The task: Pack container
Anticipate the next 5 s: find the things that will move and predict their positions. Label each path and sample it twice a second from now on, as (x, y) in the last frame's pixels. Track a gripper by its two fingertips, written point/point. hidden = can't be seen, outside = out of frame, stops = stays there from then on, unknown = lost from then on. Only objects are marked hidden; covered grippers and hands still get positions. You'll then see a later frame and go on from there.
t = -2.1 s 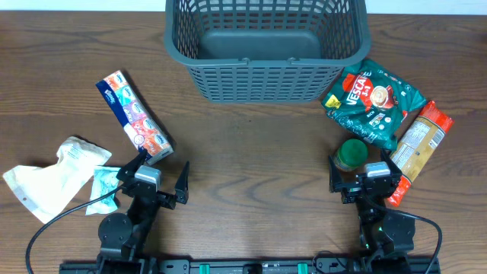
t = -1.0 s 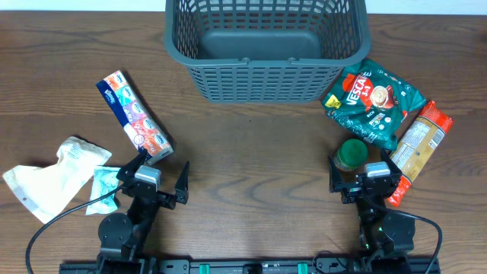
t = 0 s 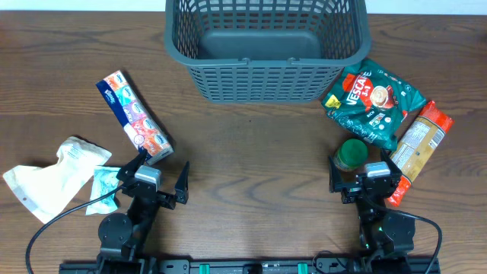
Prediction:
green Nescafe coffee bag: (372, 102) (372, 102) (372, 102) (372, 102) (372, 102) (372, 102) (370, 101) (365, 99) (366, 97) (399, 71) (440, 40)
robot's left gripper: (148, 152)/(187, 166) (143, 154)/(181, 162) (129, 145)/(169, 146) (125, 142)/(166, 141) (126, 143)/(166, 142) (126, 144)/(167, 143) (126, 145)/(167, 144) stops
robot's right gripper: (334, 157)/(376, 150) (335, 156)/(374, 154) (354, 128)/(399, 130) (375, 95)/(421, 105) (407, 90)/(441, 114) (396, 98)/(424, 123) (377, 102)/(405, 121) (369, 104)/(385, 114) (375, 105)/(379, 108) (414, 87)/(419, 90) (469, 41)/(475, 44)

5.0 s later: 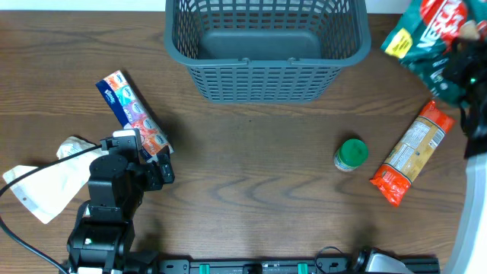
green Nescafe coffee bag: (440, 40) (368, 7) (272, 14) (272, 33) (272, 41) (271, 49) stops
robot's right gripper: (469, 41)/(475, 44) outside (296, 1)/outside (296, 19)/(301, 16) (292, 25)/(304, 19) (287, 22)/(309, 10) (305, 20)/(345, 6) (367, 72)/(413, 80) (360, 95)/(403, 105) (346, 113)/(383, 123) (339, 138)/(374, 150)

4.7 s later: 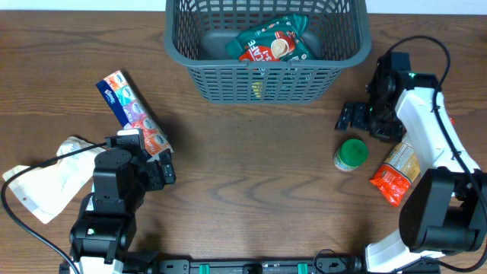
small jar with green lid: (351, 155) (351, 155) (351, 155) (350, 154) (386, 114) (397, 46) hidden (275, 11) hidden hidden (224, 68)
robot's right gripper: (341, 128)/(377, 139) (334, 143)/(369, 155) (335, 152)/(358, 160) (337, 151)/(357, 158) (377, 104)/(397, 114) (399, 31)/(427, 38) outside (275, 13)/(296, 0) (258, 44)/(275, 32) (255, 50)/(279, 32) (259, 38)/(288, 20)

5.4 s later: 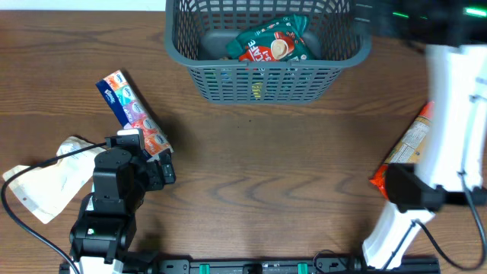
orange spaghetti packet: (412, 152) (412, 152) (412, 152) (412, 152) (412, 152) (411, 152) (410, 153) (411, 117) (413, 72) (403, 37) (348, 42)
robot's right gripper: (377, 22)/(425, 33) outside (442, 123)/(471, 156) (415, 143)/(440, 172) (408, 135)/(432, 162) (402, 136)/(427, 161) (404, 145)/(427, 167) (416, 152)/(418, 154) (427, 108)/(428, 108) (381, 7)/(382, 6) outside

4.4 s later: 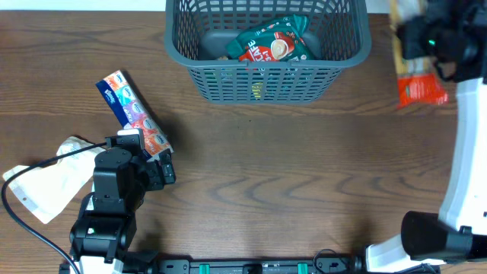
orange spaghetti packet: (414, 37) (359, 41) (304, 45) (260, 52) (261, 64) stops
robot's right gripper: (401, 21)/(402, 21) outside (266, 33)/(266, 32) (263, 56)/(265, 49) (256, 66)/(269, 30) (256, 42)/(263, 32) (262, 17)/(262, 17) (275, 41)/(275, 41) (283, 53)/(283, 53) (274, 60)/(274, 60) (276, 63)/(276, 63)

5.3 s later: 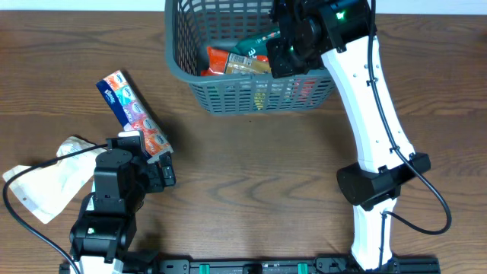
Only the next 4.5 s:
orange spaghetti packet: (260, 72) (260, 75) (261, 81) stops
robot's right gripper: (279, 69)/(279, 69) (279, 72)/(279, 72) (267, 80)/(267, 80) (263, 81)/(263, 81) (261, 84)/(261, 84) (278, 49)/(283, 48) (336, 56)/(336, 56) (336, 57)/(336, 57) (338, 65)/(338, 65) (334, 74)/(334, 74)

